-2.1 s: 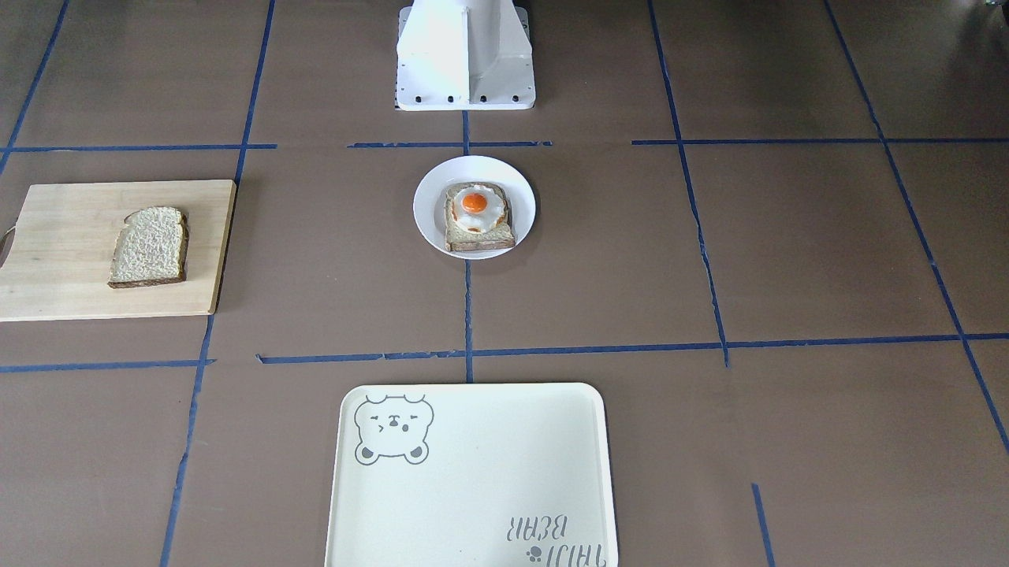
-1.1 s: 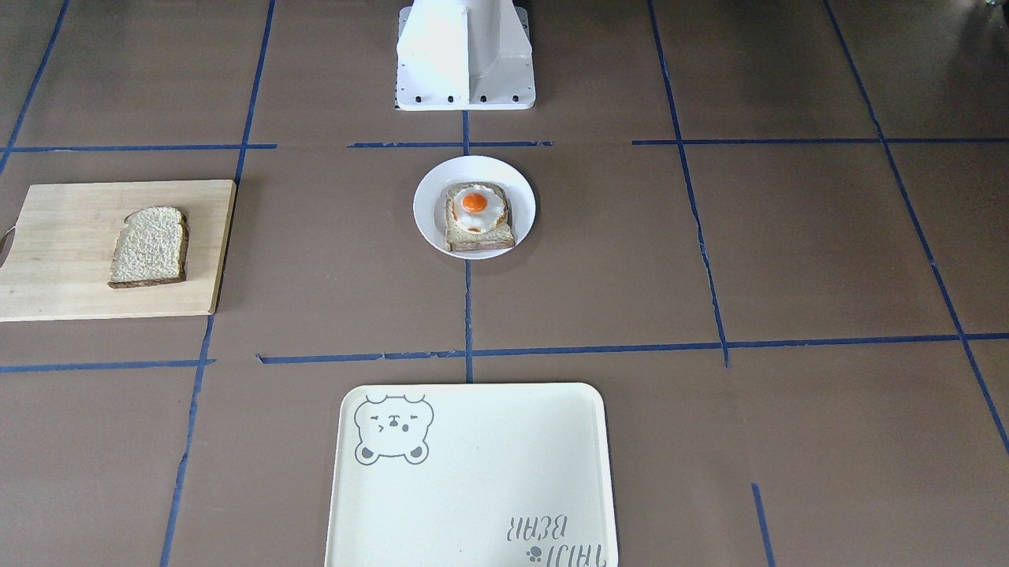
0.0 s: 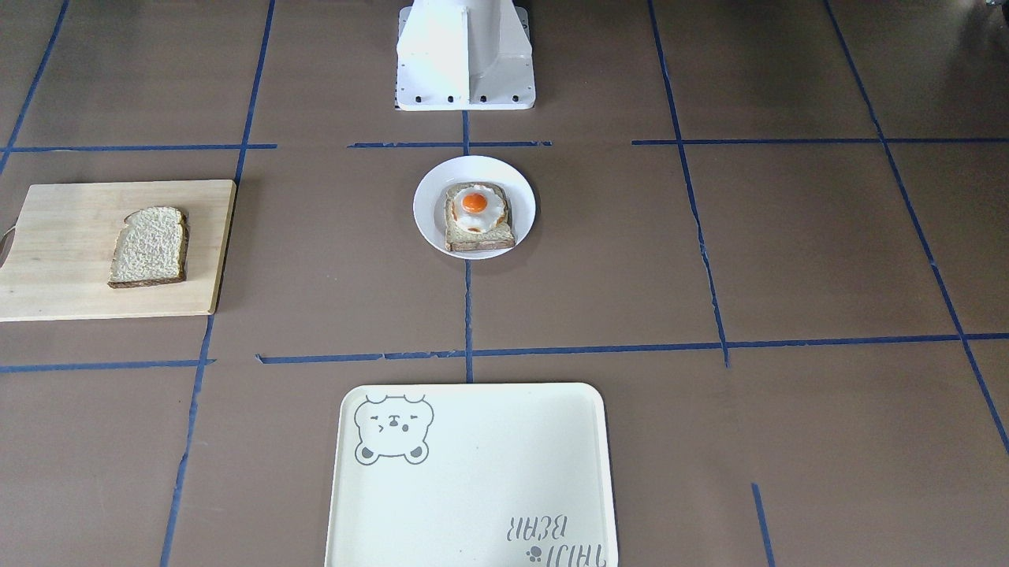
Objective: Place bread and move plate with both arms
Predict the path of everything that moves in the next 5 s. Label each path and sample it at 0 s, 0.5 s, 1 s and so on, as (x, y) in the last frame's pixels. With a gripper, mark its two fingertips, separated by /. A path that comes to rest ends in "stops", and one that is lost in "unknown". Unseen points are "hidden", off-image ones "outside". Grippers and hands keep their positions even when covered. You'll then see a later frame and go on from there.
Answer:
plain bread slice: (150, 246) (150, 246) (150, 246) (150, 246) (150, 246) (150, 246) (151, 246) (151, 246) (152, 246) (153, 246) (177, 235)
robot's right gripper: outside (45, 211)/outside (96, 218)/(51, 228) (120, 238)/(83, 247) (134, 246)/(102, 254) (132, 247)/(105, 254) (128, 250)/(114, 253) (132, 249)/(109, 254) (135, 248)/(112, 253) (126, 249)/(120, 251) (135, 245)/(132, 246)

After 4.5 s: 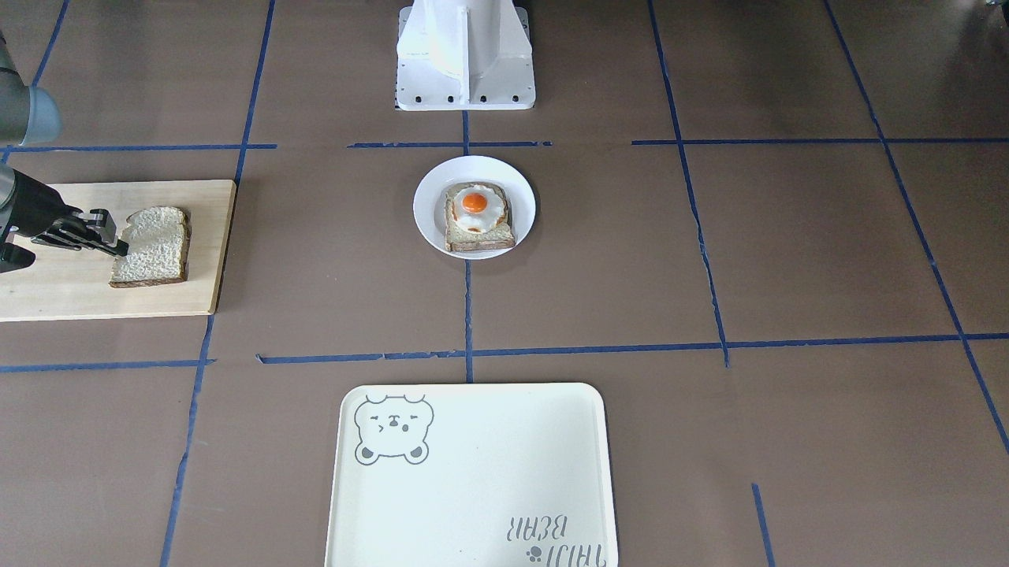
plain bread slice: (153, 246) (177, 235) (237, 218) (375, 184) (444, 182) (470, 198) (479, 204) stops
robot's left gripper: outside outside outside outside outside outside outside outside outside outside/(970, 129) (876, 168)/(833, 152)
robot's right gripper: (126, 249)/(120, 251) (134, 245)/(132, 246) (193, 215)/(191, 216) (344, 179)/(342, 180) (442, 177)/(440, 178) (451, 195)/(450, 196) (447, 202)/(446, 203) (447, 202)/(445, 202) (455, 198)/(435, 207) (414, 197)/(372, 214) (310, 219)/(264, 224)

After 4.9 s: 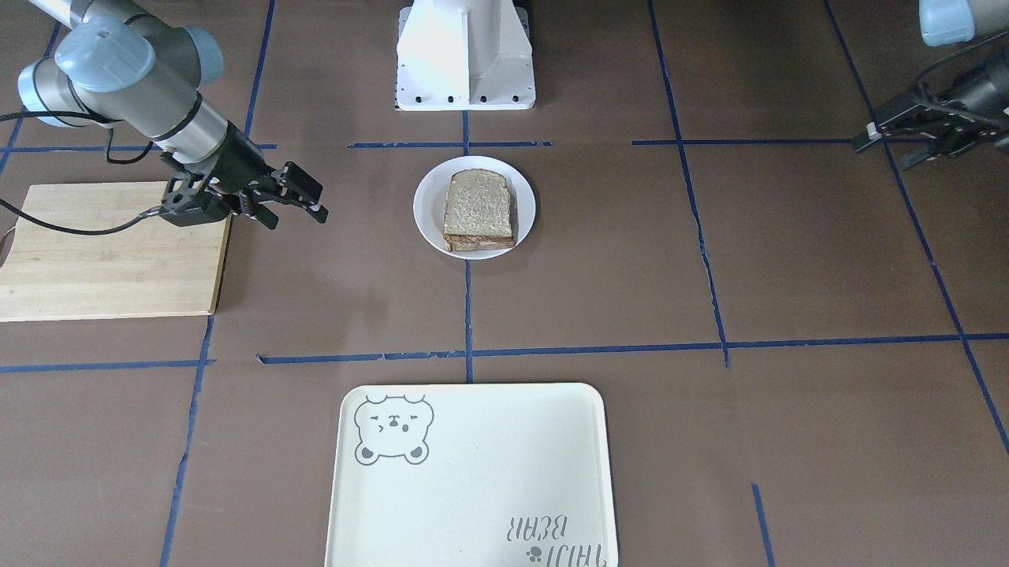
robot's left gripper: (902, 163)/(859, 147) (749, 187)/(705, 177) (643, 216)/(606, 205) (576, 200)/(547, 192) (549, 192)/(521, 182) (533, 195)/(516, 187) (533, 199)/(520, 193) (531, 200)/(518, 195) (526, 202)/(514, 197) (519, 202)/(514, 200) (512, 196)/(511, 195)
robot's right gripper: (325, 218)/(279, 224) (255, 221)/(207, 225) (216, 219)/(167, 224) (212, 219)/(163, 224) stops

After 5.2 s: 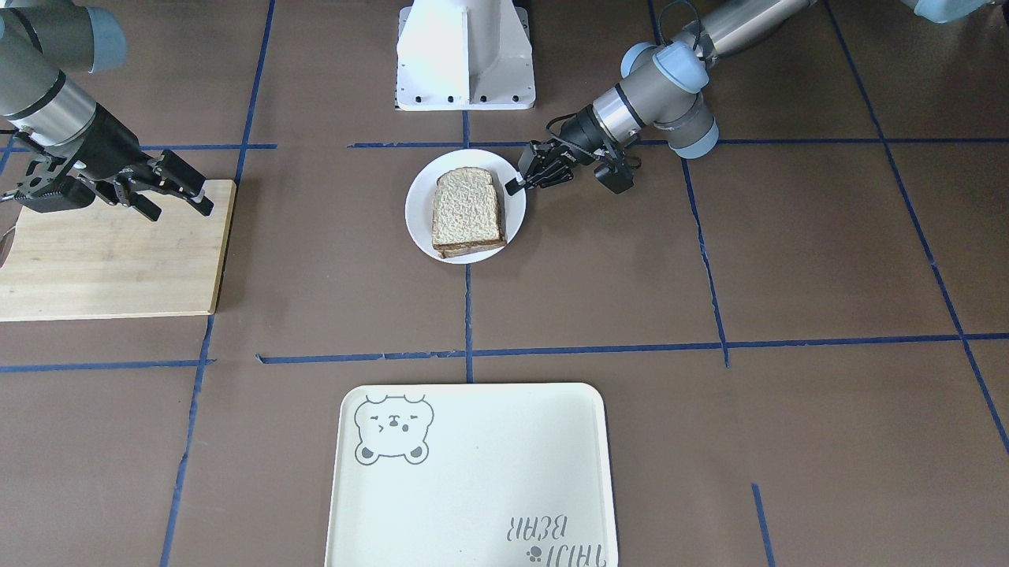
plain bread slice: (467, 209) (466, 277) (465, 344) (468, 427) (474, 488) (483, 496) stops
white plate with egg toast: (465, 206) (461, 271) (457, 335) (462, 416) (471, 475) (478, 484) stops
robot's left gripper: (508, 192)/(507, 191) (501, 202)/(500, 201) (506, 285)/(505, 285) (506, 392)/(505, 392) (510, 435)/(509, 436) (517, 442)/(516, 443) (516, 427)/(510, 432) (531, 397)/(518, 407) (586, 363)/(567, 367) (766, 384)/(729, 378) (970, 363)/(896, 357)
robot's right gripper: (208, 211)/(160, 216) (203, 205)/(155, 211) (177, 200)/(130, 206) (160, 198)/(114, 204) (154, 198)/(108, 204) (153, 197)/(107, 203) (152, 197)/(106, 203) (153, 197)/(107, 203) (121, 207)/(74, 213) (39, 235)/outside outside

